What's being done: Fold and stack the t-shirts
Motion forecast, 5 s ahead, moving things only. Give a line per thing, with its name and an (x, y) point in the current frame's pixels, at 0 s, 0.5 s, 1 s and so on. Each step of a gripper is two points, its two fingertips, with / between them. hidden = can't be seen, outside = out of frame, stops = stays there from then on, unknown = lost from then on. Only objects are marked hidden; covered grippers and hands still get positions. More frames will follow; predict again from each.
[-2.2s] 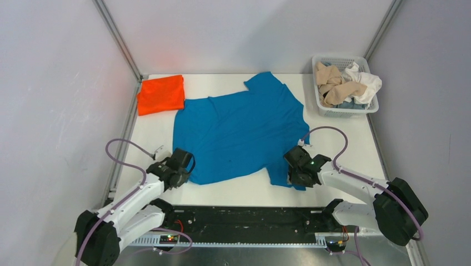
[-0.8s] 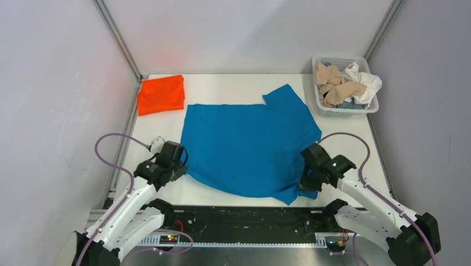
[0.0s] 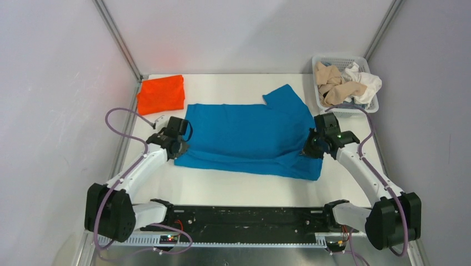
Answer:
blue t-shirt: (255, 134) (255, 133) (255, 133) (255, 133) (254, 132) (252, 129) (252, 129) (254, 138) (256, 152) (256, 157) (256, 157)
robot's left gripper: (181, 150)/(181, 150) (180, 147)/(182, 146) (171, 141)/(186, 126) (189, 159)/(206, 149) (188, 159)/(205, 150) (187, 156)/(205, 147) (192, 149)/(209, 140) (192, 162)/(209, 152) (192, 176)/(206, 165) (192, 185)/(206, 172) (175, 140)/(192, 127)
robot's right gripper: (302, 154)/(302, 154) (297, 139)/(297, 139) (281, 127)/(300, 131) (273, 144)/(293, 147) (268, 131)/(285, 138) (274, 108)/(289, 119) (268, 133)/(287, 137) (271, 160)/(291, 162) (274, 177)/(295, 180) (275, 176)/(296, 179) (287, 126)/(306, 133)

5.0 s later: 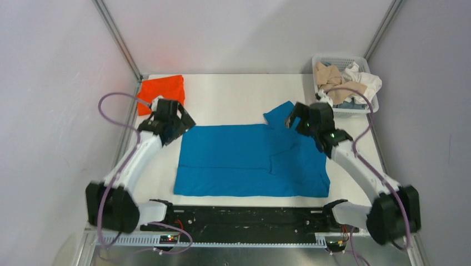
blue t-shirt: (256, 157) (256, 157) (256, 157) (256, 157) (256, 157) (256, 158) (256, 159) (254, 162) (252, 166) (252, 170) (252, 171)
robot's left gripper: (174, 137)/(191, 125) (174, 129)/(189, 119) (182, 130)/(194, 122) (196, 130)/(197, 129) (193, 129)/(193, 129) (193, 127)/(193, 127) (192, 125)/(192, 125) (192, 133)/(192, 133) (192, 143)/(192, 143) (190, 150)/(190, 150) (188, 154)/(189, 154)
robot's right gripper: (287, 120)/(305, 127) (280, 89)/(298, 93) (279, 95)/(297, 98) (279, 98)/(297, 101) (279, 98)/(295, 100) (283, 106)/(295, 108) (288, 109)/(289, 109) (291, 119)/(291, 119) (298, 143)/(298, 143) (308, 156)/(308, 156) (311, 166)/(311, 166)

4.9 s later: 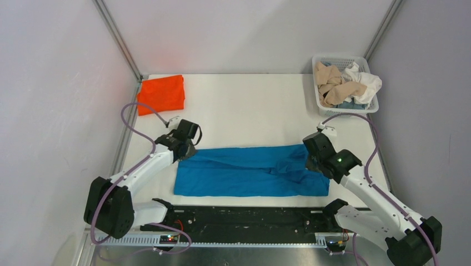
blue t-shirt: (252, 171) (252, 171) (252, 171) (248, 160) (242, 145) (244, 137) stops
robot's left gripper: (188, 153)/(189, 153) (168, 168)/(188, 158) (195, 154)/(214, 146) (195, 169)/(213, 161) (214, 180)/(230, 169) (244, 178)/(262, 169) (223, 173)/(241, 168) (209, 191)/(226, 189) (217, 193)/(225, 192) (227, 193)/(227, 193) (224, 204)/(224, 204)
robot's right gripper: (311, 163)/(311, 163) (299, 179)/(320, 185) (287, 165)/(306, 174) (280, 152)/(295, 163) (255, 105)/(271, 111) (240, 90)/(255, 93) (255, 84)/(274, 81) (261, 175)/(280, 172) (256, 194)/(269, 193) (265, 199)/(265, 199) (268, 207)/(268, 207)

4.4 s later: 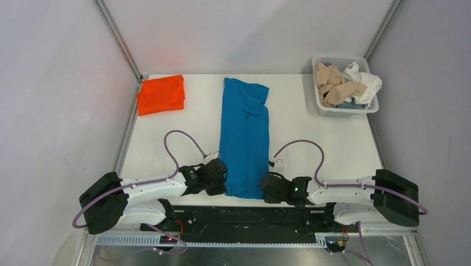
blue t-shirt: (244, 138) (246, 136) (248, 134) (248, 130) (247, 126) (247, 126) (247, 126) (247, 126) (247, 127) (248, 135) (251, 146)
robot's left gripper: (226, 192)/(226, 192) (225, 204)/(225, 204) (226, 173)/(226, 173) (226, 142)/(227, 142) (227, 135)/(229, 135) (220, 124)/(236, 118) (205, 131)/(223, 124) (209, 161)/(225, 156) (221, 160)/(227, 158) (227, 163)/(227, 163) (229, 181)/(229, 181)
robot's right gripper: (264, 197)/(264, 197) (268, 210)/(268, 210) (268, 175)/(268, 175) (268, 145)/(268, 145) (267, 135)/(267, 135) (259, 120)/(270, 124) (257, 135)/(276, 138) (266, 162)/(280, 166) (266, 162)/(271, 164) (268, 168)/(268, 168) (268, 197)/(268, 197)

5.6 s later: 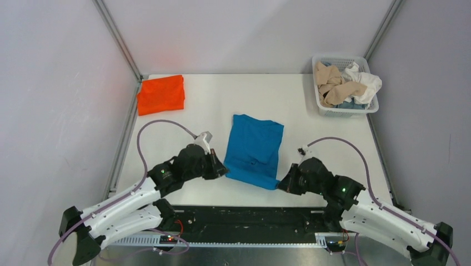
blue t-shirt: (254, 151) (253, 144) (253, 140) (253, 140) (253, 140) (253, 139) (251, 140) (245, 155) (240, 159) stops
robot's left gripper: (228, 170)/(228, 170) (228, 135)/(228, 135) (233, 119)/(233, 119) (238, 119)/(238, 119) (229, 115)/(245, 109) (248, 124)/(264, 120) (242, 119)/(257, 112) (227, 139)/(243, 132) (219, 139)/(236, 133) (207, 156)/(225, 151) (227, 150)/(231, 149)
robot's right gripper: (277, 186)/(277, 186) (278, 151)/(278, 151) (282, 135)/(282, 135) (283, 133)/(283, 133) (275, 120)/(290, 127) (267, 121)/(281, 128) (263, 120)/(276, 128) (253, 130)/(268, 136) (266, 126)/(284, 133) (303, 145)/(320, 157) (305, 152)/(323, 163)

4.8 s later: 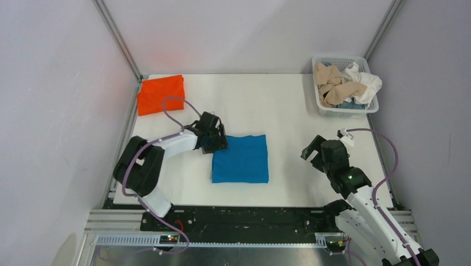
blue t-shirt: (240, 159) (235, 152) (217, 129) (188, 99) (176, 89) (170, 83) (164, 85) (162, 90) (161, 92) stops
robot's left gripper: (215, 151)/(228, 148) (229, 145)/(229, 145) (201, 107)/(201, 107) (178, 79)/(178, 79) (171, 68)/(171, 68) (166, 57)/(166, 57) (162, 59)/(162, 59) (154, 74)/(154, 74) (147, 77)/(149, 77) (131, 82)/(150, 80) (147, 82)/(166, 77)
robot's right gripper: (305, 151)/(322, 162) (306, 153)/(325, 164) (307, 155)/(326, 165) (301, 154)/(320, 161) (296, 149)/(315, 155) (297, 150)/(316, 155) (297, 151)/(316, 156) (297, 150)/(316, 156) (295, 151)/(315, 156) (293, 151)/(312, 156) (292, 151)/(311, 155)

